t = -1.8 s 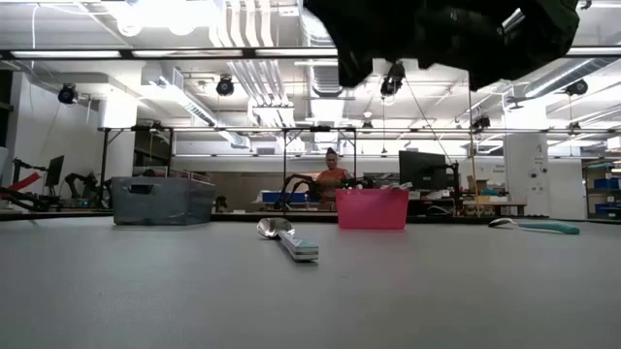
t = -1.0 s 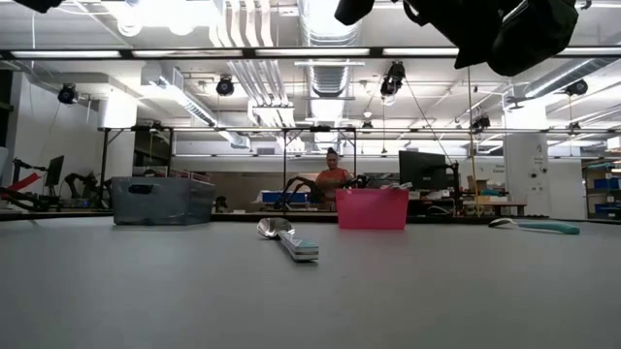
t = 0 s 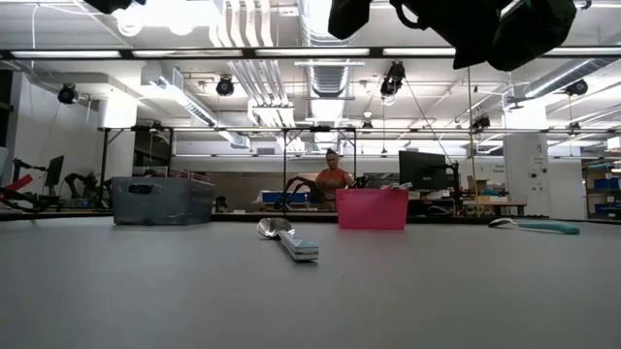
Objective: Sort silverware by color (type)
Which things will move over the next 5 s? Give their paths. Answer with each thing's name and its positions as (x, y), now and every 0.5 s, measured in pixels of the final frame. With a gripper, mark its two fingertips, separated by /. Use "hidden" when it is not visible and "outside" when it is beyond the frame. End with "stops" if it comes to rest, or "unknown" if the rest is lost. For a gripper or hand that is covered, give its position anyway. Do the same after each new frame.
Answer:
dark-handled spoon: hidden hidden hidden hidden (241, 50) (212, 111) (199, 145) (189, 172) (180, 182) hidden hidden
robot's left gripper: outside outside outside outside (257, 33)/(257, 33) (215, 108)/(215, 108) (201, 146)/(201, 146) (194, 178)/(194, 178) (180, 189)/(180, 189) (176, 191)/(176, 191) (170, 194)/(170, 194)
robot's right gripper: outside outside outside outside (299, 16)/(297, 30) (331, 94)/(333, 98) (333, 100)/(335, 103) (336, 105)/(338, 108) stops

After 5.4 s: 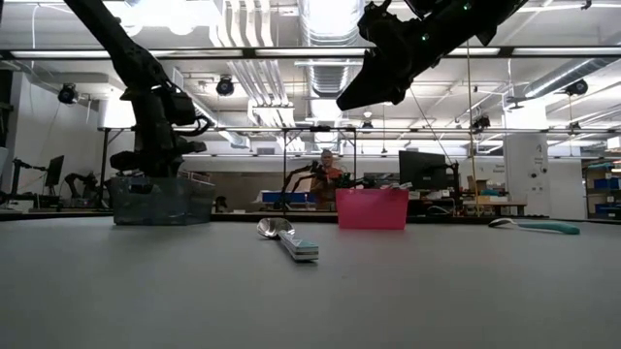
metal spoon with patterned handle: (289, 239) (289, 239) (289, 239) (289, 239) (289, 239) (289, 239) (289, 239) (289, 239) (289, 239) (300, 238) (327, 236)
robot's left gripper: (170, 195)/(170, 195) (172, 194)/(173, 194) (171, 194)/(172, 194) (181, 191)/(183, 191) (207, 157)/(208, 157) (235, 115)/(235, 114) (242, 90)/(242, 89) (241, 83)/(241, 82) (231, 90)/(230, 89) (231, 91)/(230, 90) (231, 77)/(230, 76)
robot's right gripper: (336, 105)/(338, 108) (336, 105)/(338, 108) (338, 108)/(340, 111) (338, 108)/(340, 111) (338, 108)/(340, 111) (335, 105)/(338, 110) (319, 98)/(324, 106) (301, 119)/(308, 127) (287, 192)/(299, 197) (276, 230)/(288, 231) (304, 248)/(314, 245)

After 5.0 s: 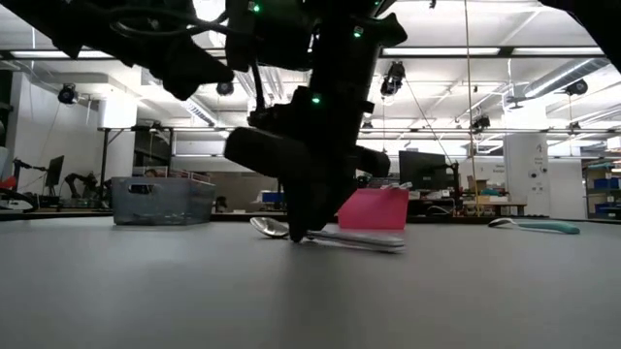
metal spoon with patterned handle: (327, 236) (329, 236) (353, 199) (380, 156) (404, 117) (416, 113) (416, 114) (409, 114) (400, 137) (385, 154) (383, 164)
robot's left gripper: (231, 77)/(230, 76) (229, 67)/(229, 66) (226, 75)/(226, 74) (227, 71)/(227, 70) (238, 64)/(237, 64) (241, 80)/(241, 79) (243, 79)/(243, 79) (243, 75)/(244, 75) (240, 58)/(241, 58) (239, 53)/(240, 53) (239, 53)/(240, 53)
robot's right gripper: (304, 248)/(314, 245) (314, 245)/(315, 244) (328, 219)/(328, 219) (358, 164)/(358, 164) (372, 120)/(372, 120) (404, 122)/(404, 122) (407, 120)/(407, 120) (394, 119)/(394, 119) (393, 153)/(393, 153) (373, 164)/(374, 164) (370, 172)/(371, 172)

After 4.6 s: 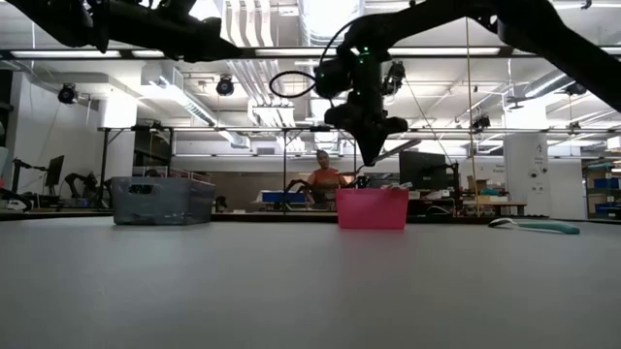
metal spoon with patterned handle: (382, 157) (383, 166) (384, 174) (384, 181) (384, 181) (384, 182) (382, 185) stops
robot's left gripper: (239, 53)/(240, 53) (239, 53)/(240, 53) (239, 53)/(240, 53) (239, 54)/(240, 54) (239, 53)/(240, 53) (239, 53)/(240, 53) (239, 53)/(240, 53) (239, 53)/(240, 53) (239, 53)/(240, 53) (239, 62)/(239, 62) (237, 71)/(237, 71)
robot's right gripper: (371, 166)/(371, 166) (371, 172)/(371, 172) (371, 177)/(372, 177) (372, 193)/(373, 193) (373, 193)/(373, 193) (374, 194)/(375, 194) (372, 197)/(373, 197) (369, 201)/(372, 201) (366, 191)/(370, 191) (344, 152)/(349, 154) (294, 112)/(296, 113)

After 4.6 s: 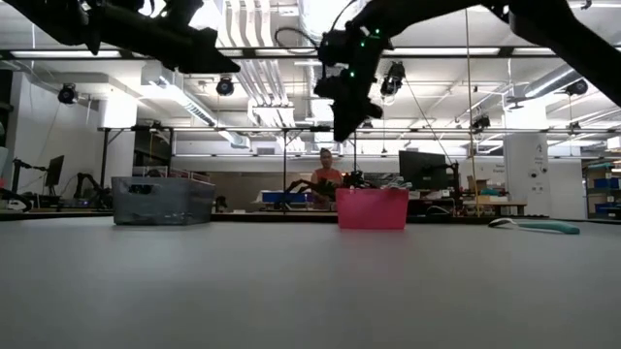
robot's left gripper: (237, 67)/(238, 67) (236, 69)/(237, 69) (241, 51)/(241, 50) (232, 53)/(232, 53) (232, 55)/(232, 55) (231, 69)/(231, 69) (230, 73)/(230, 73) (227, 81)/(227, 81) stops
robot's right gripper: (339, 144)/(342, 145) (288, 105)/(290, 106) (266, 73)/(266, 73) (305, 81)/(305, 81) (334, 80)/(334, 80) (402, 118)/(402, 118) (479, 179)/(479, 179) (496, 194)/(499, 193) (486, 196)/(497, 194) (493, 206)/(506, 204) (507, 230)/(520, 226)

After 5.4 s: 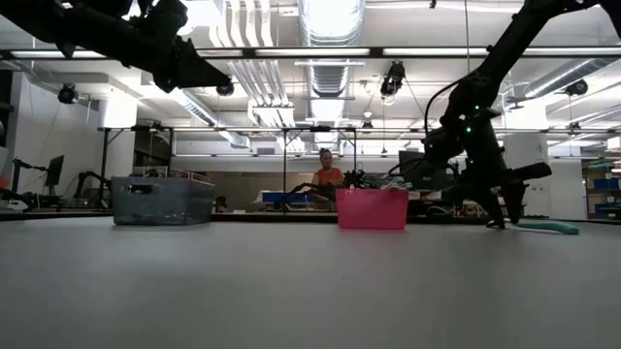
teal-handled spoon: (534, 226) (486, 184) (437, 143) (386, 104) (328, 80) (300, 70) (290, 51) (297, 37) (305, 23) (315, 20) (314, 17)
robot's left gripper: (227, 82)/(227, 82) (227, 81)/(227, 81) (230, 71)/(230, 71) (231, 68)/(231, 68) (233, 53)/(233, 53) (234, 41)/(234, 41) outside outside (226, 7)/(226, 7) outside (261, 21)/(274, 31)
robot's right gripper: (506, 236)/(518, 233) (504, 227)/(504, 227) (452, 152)/(452, 152) (377, 86)/(378, 86) (326, 61)/(326, 61) (304, 50)/(304, 50) (299, 13)/(299, 14) outside outside outside outside

